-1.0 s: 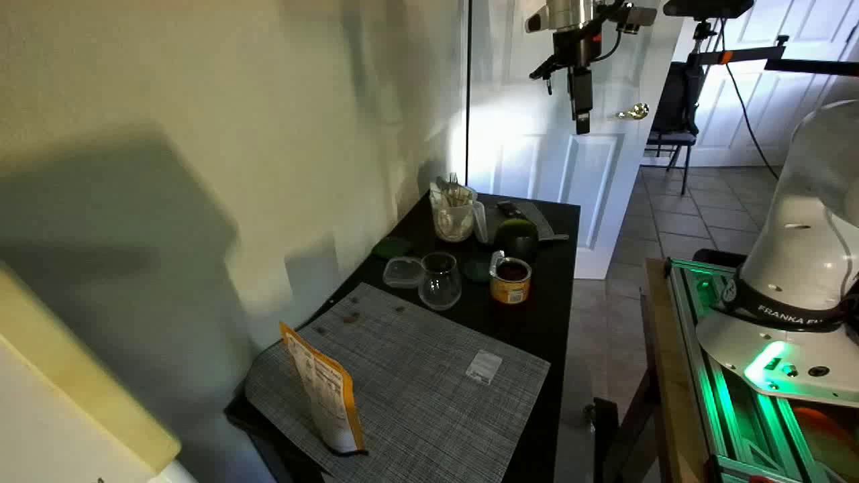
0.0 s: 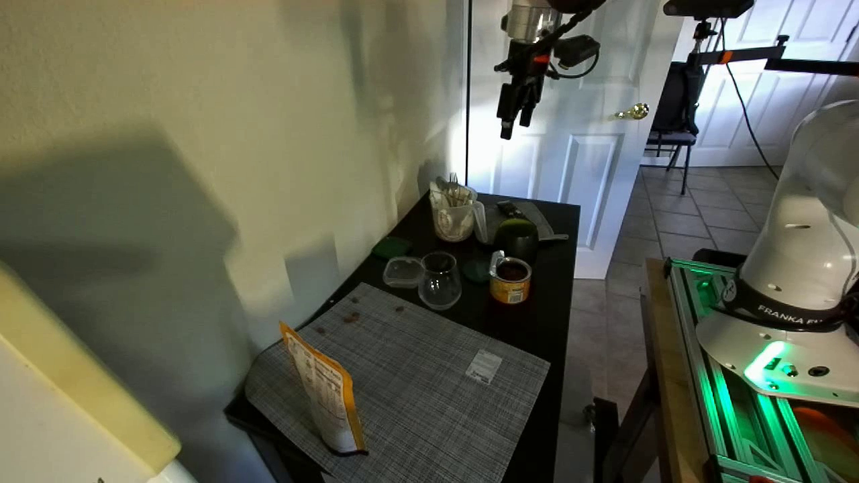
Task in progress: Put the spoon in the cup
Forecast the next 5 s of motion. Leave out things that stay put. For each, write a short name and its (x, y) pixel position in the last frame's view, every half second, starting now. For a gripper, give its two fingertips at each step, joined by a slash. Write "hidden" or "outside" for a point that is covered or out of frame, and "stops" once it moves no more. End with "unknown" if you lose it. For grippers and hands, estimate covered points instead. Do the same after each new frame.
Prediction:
metal spoon: (450, 208) (450, 208) (450, 208) (450, 208) (450, 208) (450, 208) (450, 208) (448, 206) (444, 203) (437, 203) (432, 204)
gripper: (524, 126)/(507, 139) (503, 138)/(481, 150) (484, 140)/(461, 151) (469, 178)/(446, 189) (462, 186)/(441, 196) (464, 184)/(440, 195) (460, 191)/(447, 197) (449, 198)/(446, 199) (447, 199)/(439, 203) (439, 204)/(437, 205) (432, 209)/(430, 210)

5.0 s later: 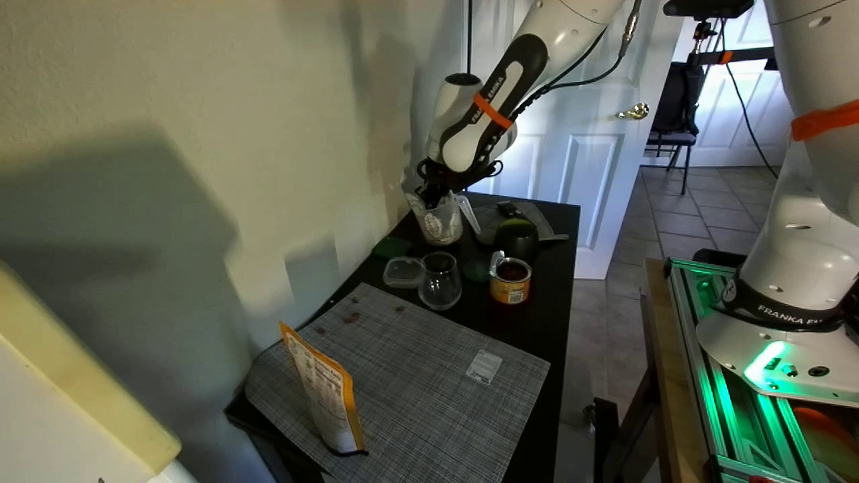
metal spoon: (432, 204) (438, 189) (443, 175) (444, 155) (450, 145) (476, 157) (490, 182) (498, 198) (505, 203) (510, 210) (510, 216)
gripper: (432, 209)/(430, 210) (439, 209)/(437, 211) (448, 189)/(446, 190) (444, 154)/(442, 154) (446, 145)/(443, 146) (489, 163)/(487, 165) (492, 179)/(490, 180) (499, 203)/(496, 205) (507, 206)/(505, 207) (514, 217)/(512, 218) (517, 224)/(514, 226)

